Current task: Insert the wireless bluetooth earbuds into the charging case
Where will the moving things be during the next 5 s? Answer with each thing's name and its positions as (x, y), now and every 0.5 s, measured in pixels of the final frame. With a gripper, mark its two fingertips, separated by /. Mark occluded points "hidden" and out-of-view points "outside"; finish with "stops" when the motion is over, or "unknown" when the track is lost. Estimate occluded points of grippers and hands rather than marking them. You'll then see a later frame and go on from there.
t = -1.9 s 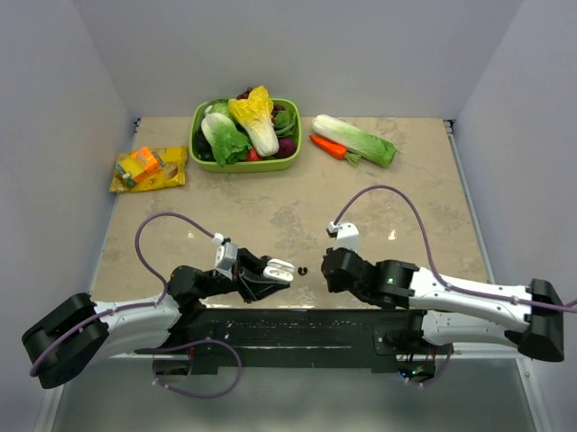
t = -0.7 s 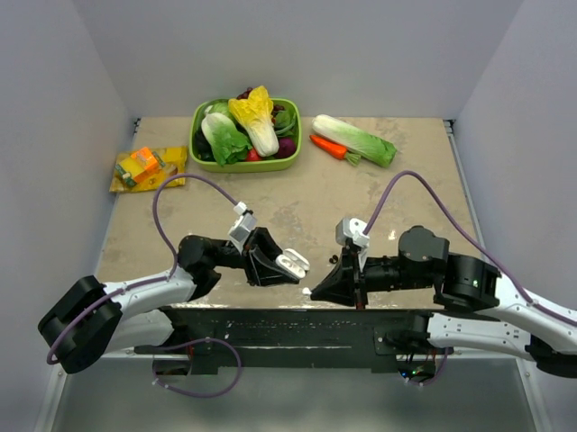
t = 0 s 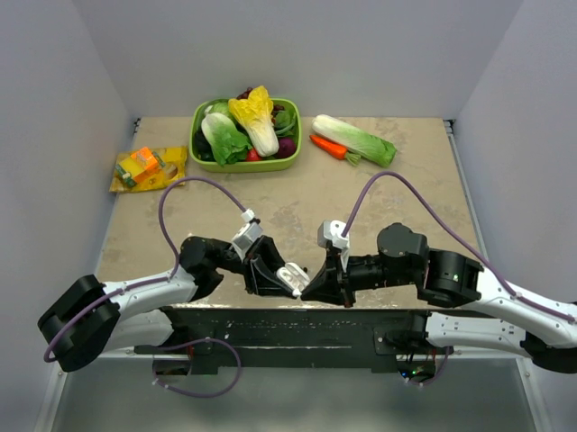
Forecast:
white charging case: (293, 277) (292, 279) (292, 278) (294, 275) (298, 269) (303, 264) (305, 255) stops
white earbud: (297, 293) (297, 287) (297, 285) (299, 283) (304, 277) (308, 272) (311, 262) (310, 259) hidden hidden hidden
robot's left gripper: (302, 286)/(297, 294) (302, 288)/(297, 297) (302, 287)/(297, 296) (305, 286)/(300, 295) (310, 277)/(306, 286) (312, 273)/(309, 282) (314, 258)/(313, 268) stops
robot's right gripper: (301, 294)/(301, 294) (301, 288)/(301, 288) (301, 288)/(302, 288) (302, 286)/(302, 285) (303, 286)/(308, 272) (329, 255)/(338, 240) (323, 235)/(335, 229) (314, 236)/(324, 230) (308, 241)/(317, 234) (311, 240)/(323, 233) (311, 246)/(327, 232)

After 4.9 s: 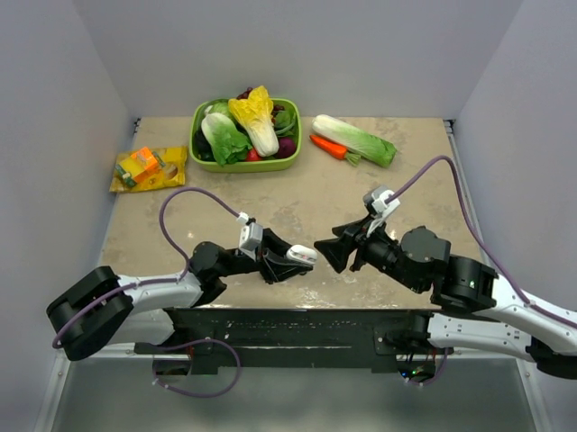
robot's right gripper: (314, 242)/(330, 229) (303, 255)/(318, 240) (304, 252)/(320, 239) (306, 250)/(323, 237) (306, 261)/(321, 246) (305, 264)/(320, 249) (306, 261)/(322, 246) (306, 260)/(321, 246) (306, 263)/(322, 247) (300, 265)/(320, 244) (292, 262)/(314, 241)

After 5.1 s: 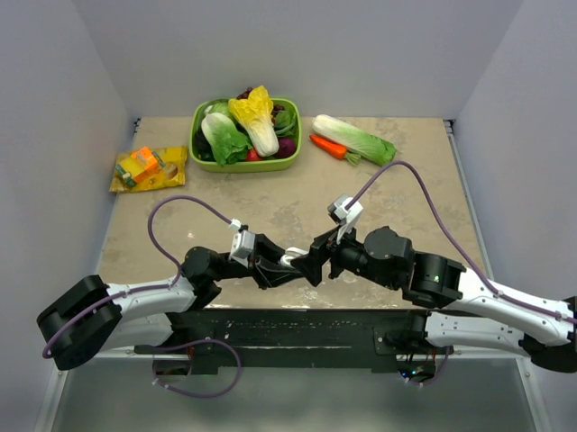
white charging case: (295, 258) (294, 258) (294, 260) (294, 262) (294, 265) (296, 257) (306, 191) (303, 204) hidden (287, 207) (286, 207)
robot's left gripper: (307, 263)/(307, 272) (307, 263)/(306, 273) (304, 261)/(304, 271) (305, 265)/(305, 275) (305, 267)/(305, 277) (305, 259)/(306, 269) (313, 193)/(318, 195) (302, 212)/(309, 212) (289, 208)/(299, 207) (264, 217)/(280, 215) (236, 235)/(257, 230)
robot's right gripper: (291, 261)/(313, 240) (291, 258)/(314, 239) (294, 258)/(315, 237) (306, 236)/(313, 232) (296, 249)/(301, 245) (301, 248)/(318, 235) (314, 243)/(337, 234) (317, 248)/(340, 239) (322, 246)/(347, 237) (324, 245)/(349, 236) (316, 249)/(346, 237)

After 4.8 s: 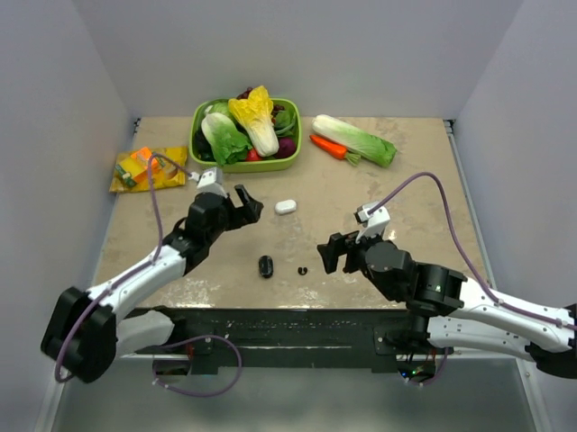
robot's left gripper: (235, 213)/(261, 206) (245, 250)/(266, 247) (229, 250)/(248, 245) (225, 247)/(245, 243) (228, 252)/(248, 249) (230, 256)/(252, 254) (247, 241)/(276, 247) (258, 239)/(283, 255) (259, 250)/(283, 267) stops
robot's right gripper: (319, 245)/(347, 235) (301, 262)/(311, 256) (267, 284)/(267, 284) (255, 281)/(255, 281) (267, 275)/(267, 275) (276, 271)/(282, 268) (291, 257)/(308, 248) (308, 265)/(324, 253) stops

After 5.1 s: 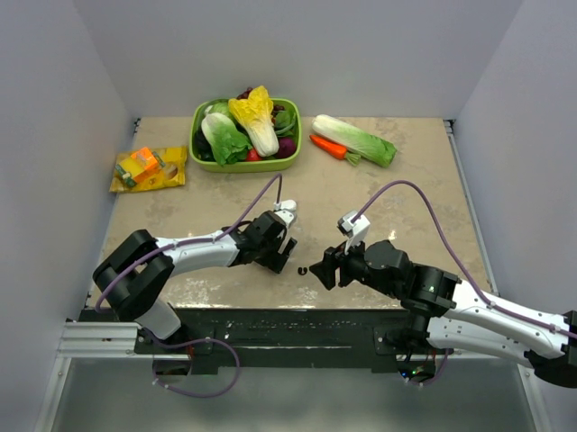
black charging case: hidden hidden hidden (279, 248) (290, 245) stops
robot's left gripper: (258, 250)/(281, 264) (257, 251)/(281, 265) (259, 254)/(279, 264) (271, 234)/(290, 248) (287, 233)/(301, 256) stops
robot's right gripper: (310, 267)/(326, 255) (311, 267)/(327, 255) (312, 266)/(329, 254) (317, 247)/(344, 238) (299, 239)/(326, 227) (285, 246)/(312, 233) (292, 241)/(319, 228) (302, 235)/(330, 224) (297, 237)/(314, 228) (294, 238)/(307, 231) (297, 238)/(302, 235)

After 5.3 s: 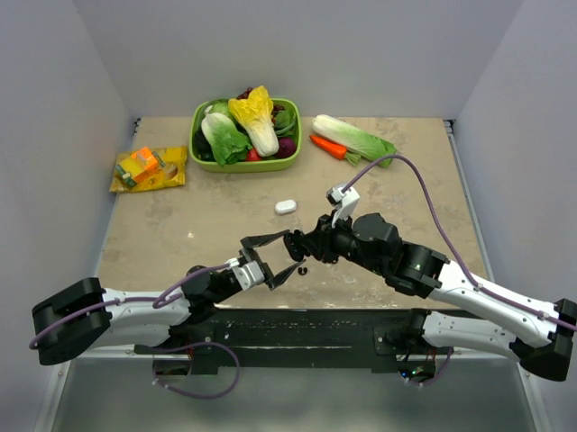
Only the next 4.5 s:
black charging case: (295, 245) (302, 242) (309, 240) (309, 246) (309, 252) (310, 255) (306, 255) (290, 257) (273, 257) (270, 254)
robot's left gripper: (290, 231)/(305, 258) (290, 221)/(311, 254) (298, 227)/(315, 263) (304, 235)/(311, 271) (312, 244)/(313, 274) (316, 254)/(316, 267) (315, 257)/(314, 268) (292, 260)/(295, 270) (277, 255)/(281, 265) (275, 253)/(279, 263)
robot's right gripper: (300, 238)/(303, 236) (305, 235)/(308, 233) (314, 231)/(316, 228) (313, 241)/(315, 238) (311, 244)/(313, 240) (311, 246)/(312, 243) (307, 250)/(315, 236) (326, 227)/(347, 220) (322, 257)/(331, 255) (329, 256)/(330, 256)

